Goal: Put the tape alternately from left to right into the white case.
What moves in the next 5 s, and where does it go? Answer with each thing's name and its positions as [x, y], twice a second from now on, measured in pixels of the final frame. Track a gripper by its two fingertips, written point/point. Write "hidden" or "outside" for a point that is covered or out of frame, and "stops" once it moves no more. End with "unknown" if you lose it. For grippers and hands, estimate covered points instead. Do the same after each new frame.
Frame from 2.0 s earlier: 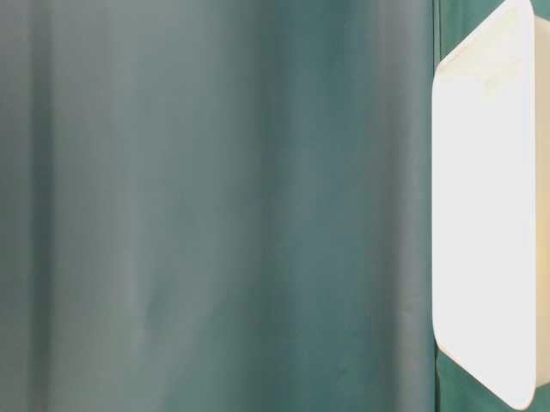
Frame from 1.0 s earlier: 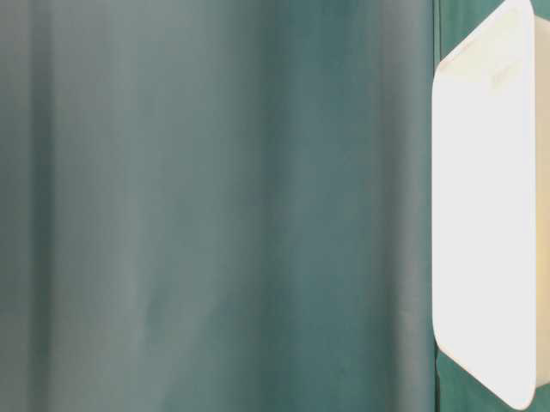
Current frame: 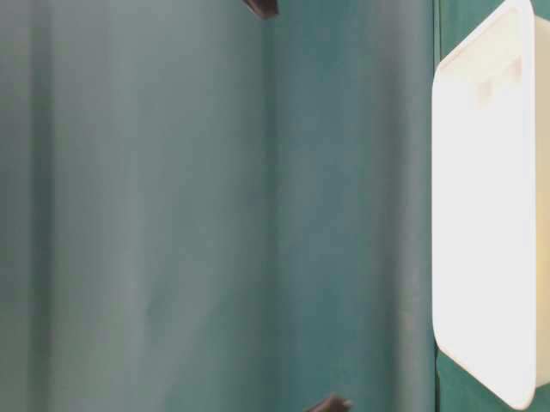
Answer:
robot's left gripper: [328, 400]/outside [417, 355]/[449, 401] [463, 346]/[509, 389] stops
robot's right gripper: outside/[278, 10] [365, 11]/[351, 53] [451, 50]/[419, 83] [453, 51]/[421, 84] [469, 35]/[439, 72] outside outside outside outside outside outside

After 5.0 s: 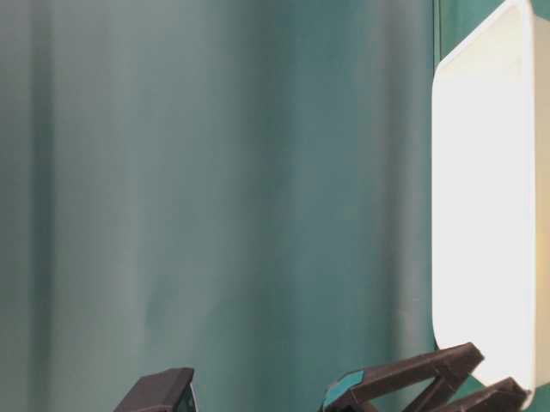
white tape roll: hidden hidden hidden hidden [458, 143] [442, 185] [447, 189] [466, 191] [486, 194] stops
robot's right gripper: outside outside outside [454, 62]/[452, 62] [439, 150]/[437, 147] [421, 188]/[420, 184] [432, 187]/[430, 183] [431, 189]/[429, 185] [436, 208]/[420, 172] [438, 207]/[422, 171] [433, 174]/[415, 144]

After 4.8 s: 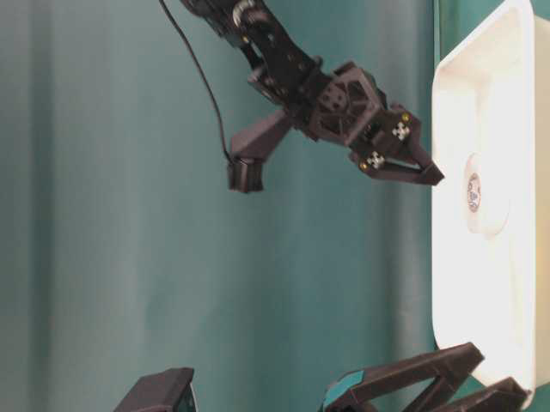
robot's left gripper: [464, 346]/[509, 388] [464, 346]/[510, 389] [464, 346]/[510, 389] [464, 346]/[510, 389] [464, 346]/[510, 389] [485, 338]/[542, 398] outside outside outside outside outside
robot's right gripper: [434, 191]/[418, 157] [429, 158]/[412, 136] [457, 102]/[433, 101] [485, 37]/[452, 61] [501, 16]/[463, 53] [503, 15]/[464, 52] [503, 15]/[465, 52] [508, 11]/[468, 49] [512, 7]/[472, 45] [517, 2]/[476, 41] [517, 1]/[476, 41]

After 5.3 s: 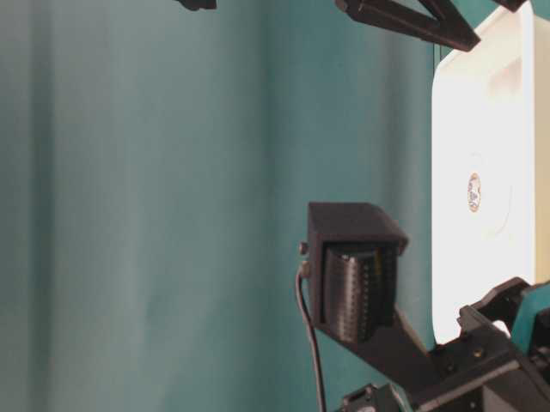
teal tape roll: hidden hidden hidden [509, 310] [476, 311] [476, 319] [490, 314] [520, 301] stops
robot's left gripper: outside outside outside [503, 299]/[519, 307] [470, 306]/[482, 310] [477, 312]/[489, 316] [472, 313]/[510, 325] [471, 316]/[520, 331] [444, 314]/[489, 331] [452, 356]/[506, 402] [442, 356]/[492, 410]

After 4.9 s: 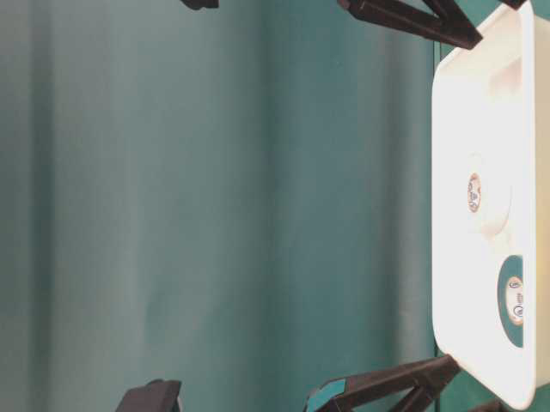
robot's left gripper: [441, 356]/[492, 408] [448, 361]/outside [448, 360]/outside [448, 360]/outside stops
robot's right gripper: outside/[478, 39] outside/[479, 38] outside/[481, 37] outside/[522, 19] outside/[533, 38] outside outside outside outside outside outside

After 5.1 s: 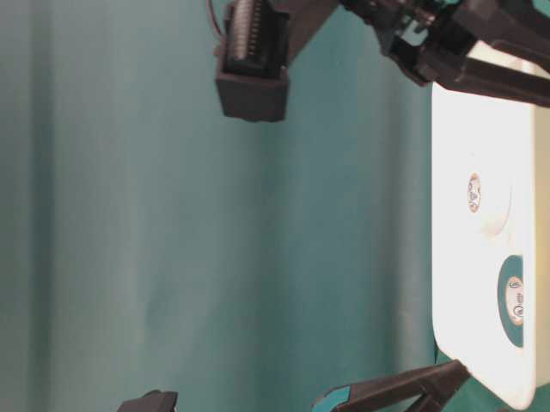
red tape roll: hidden hidden [513, 138] [471, 183] [480, 189] [485, 188] [507, 194] [517, 197] stops
robot's right gripper: outside outside [489, 148]/[485, 146] [454, 184]/[451, 180] [463, 189]/[461, 185] [464, 189]/[461, 185] [473, 205]/[452, 173] [476, 202]/[455, 171] [481, 178]/[454, 159] [509, 139]/[472, 137] [525, 94]/[483, 108]

